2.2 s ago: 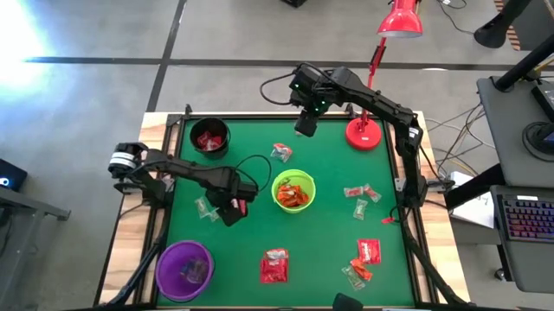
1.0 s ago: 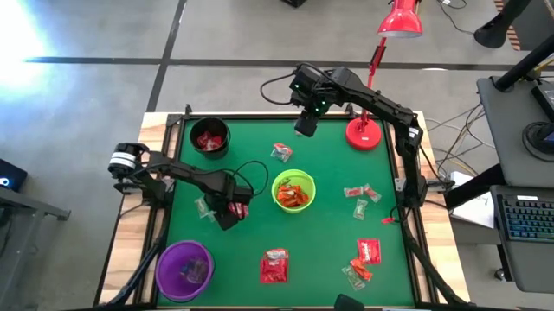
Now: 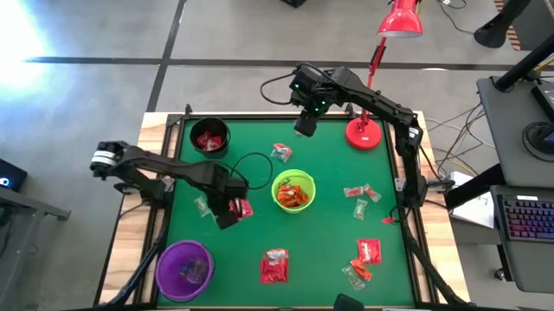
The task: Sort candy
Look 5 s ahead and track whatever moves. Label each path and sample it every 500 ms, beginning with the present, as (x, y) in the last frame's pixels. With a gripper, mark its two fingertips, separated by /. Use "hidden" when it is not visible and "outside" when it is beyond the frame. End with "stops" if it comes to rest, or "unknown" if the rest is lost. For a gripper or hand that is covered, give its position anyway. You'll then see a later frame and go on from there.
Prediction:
clear-wrapped dark candy: (214, 213) hidden (192, 259) (189, 268) stops
robot's left gripper: (221, 212)/(221, 212) (210, 226)/(210, 226) (183, 258)/(183, 258) (168, 267)/(168, 267) (169, 264)/(168, 271) (177, 258)/(178, 265) (178, 258)/(179, 264) (180, 257)/(181, 263) stops
robot's right gripper: (305, 118)/(308, 112) (305, 118)/(309, 113) (314, 123)/(318, 118) (306, 137)/(310, 132) (304, 145)/(308, 140) (314, 167)/(318, 161) (339, 216)/(343, 209) (357, 237)/(362, 231) (357, 251)/(362, 245) (359, 257)/(363, 251) (360, 267)/(368, 258)

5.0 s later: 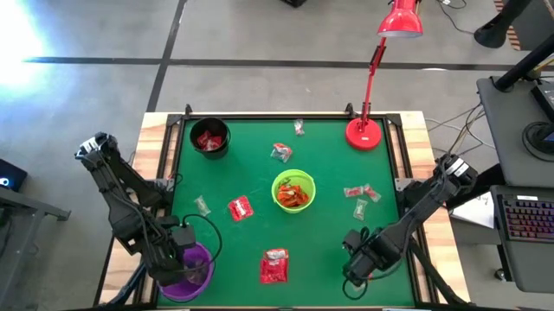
orange-wrapped candy: (361, 269) (361, 269) (360, 268) (360, 268) (359, 270) (334, 246) (305, 205) (298, 188) (295, 182) stops
robot's left gripper: (183, 254)/(184, 261) (183, 255)/(184, 261) (183, 255)/(184, 261) (183, 255)/(184, 261) (183, 255)/(183, 262) (183, 251)/(184, 258) (181, 239)/(182, 244) (179, 222)/(180, 226) (193, 201)/(195, 205) (196, 195)/(197, 199) (195, 196)/(197, 200)
robot's right gripper: (360, 267)/(368, 258) (360, 273)/(367, 265) (360, 272)/(367, 265) (361, 272)/(363, 270) (360, 276)/(361, 276) (339, 250)/(339, 250) (309, 208)/(309, 208) (304, 188)/(304, 188) (301, 180)/(301, 179) (298, 183)/(298, 183) (297, 187)/(298, 186)

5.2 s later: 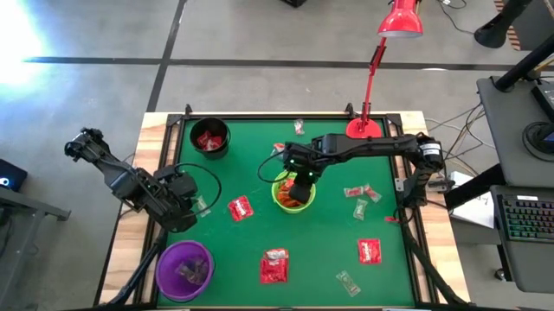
robot's right gripper: (297, 188)/(298, 187) (297, 191)/(298, 190) (297, 191)/(297, 189) (296, 188)/(296, 187) (294, 186)/(295, 184) (292, 184)/(292, 182) (286, 182)/(286, 181) (284, 181)/(285, 180) (291, 185)/(292, 184) (294, 190)/(297, 183) (292, 190)/(295, 182)

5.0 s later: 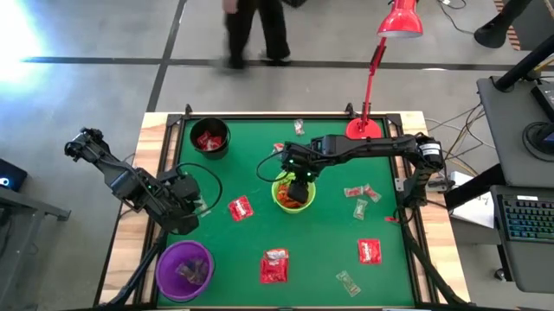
robot's left gripper: (200, 200)/(202, 204) (202, 201)/(204, 205) (204, 199)/(206, 203) (208, 195)/(210, 199) (214, 181)/(217, 184) (216, 165)/(220, 167) (223, 158)/(226, 160) (228, 157)/(231, 159) (232, 154)/(235, 156) stops
robot's right gripper: (292, 190)/(295, 182) (282, 188)/(286, 180) (281, 183)/(285, 175) (282, 184)/(286, 177) (284, 170)/(287, 164) (298, 132)/(303, 128) (302, 132)/(306, 127) (299, 123)/(303, 118) (298, 125)/(305, 120) (297, 129)/(304, 125) (298, 130)/(302, 127)

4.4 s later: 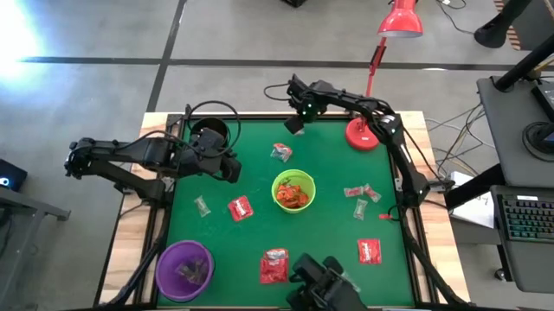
clear-wrapped reddish candy: (299, 127) (299, 127) (299, 127) (296, 111) (291, 112) (277, 143) (259, 176) (255, 182) stops
robot's left gripper: (233, 151)/(236, 153) (232, 151)/(236, 153) (232, 151)/(236, 153) (236, 162)/(238, 165) (241, 161)/(244, 167) (242, 169)/(243, 177) (246, 180)/(246, 188) (251, 179)/(250, 187) (252, 180)/(252, 186) (254, 184)/(254, 185) (254, 184)/(254, 185)
robot's right gripper: (297, 128)/(304, 123) (297, 131)/(303, 126) (301, 128)/(301, 128) (299, 115)/(299, 115) (292, 118)/(292, 118) (279, 150)/(279, 149) (261, 182)/(261, 182) (255, 187)/(255, 186) stops

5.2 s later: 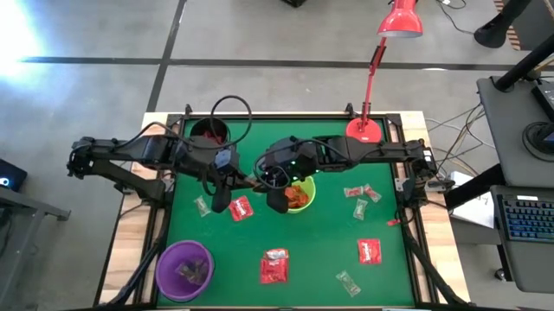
clear-wrapped reddish candy: (253, 183) (235, 210) (216, 237) (203, 259) (196, 266) (198, 267) stops
robot's left gripper: (254, 185)/(254, 185) (236, 211)/(236, 211) (216, 237)/(216, 237) (200, 261)/(200, 261) (191, 264)/(191, 265) (188, 262)/(189, 268) (198, 253)/(198, 259) (215, 229)/(215, 236) (217, 223)/(217, 231) (219, 222)/(220, 230) (221, 224)/(222, 231)
robot's right gripper: (254, 189)/(254, 183) (263, 194)/(264, 185) (264, 194)/(265, 185) (264, 194)/(265, 186) (277, 201)/(279, 193) (308, 226)/(309, 217) (315, 235)/(314, 226) (298, 254)/(295, 246) (281, 251)/(279, 243) (281, 251)/(280, 243) (283, 265)/(281, 257)

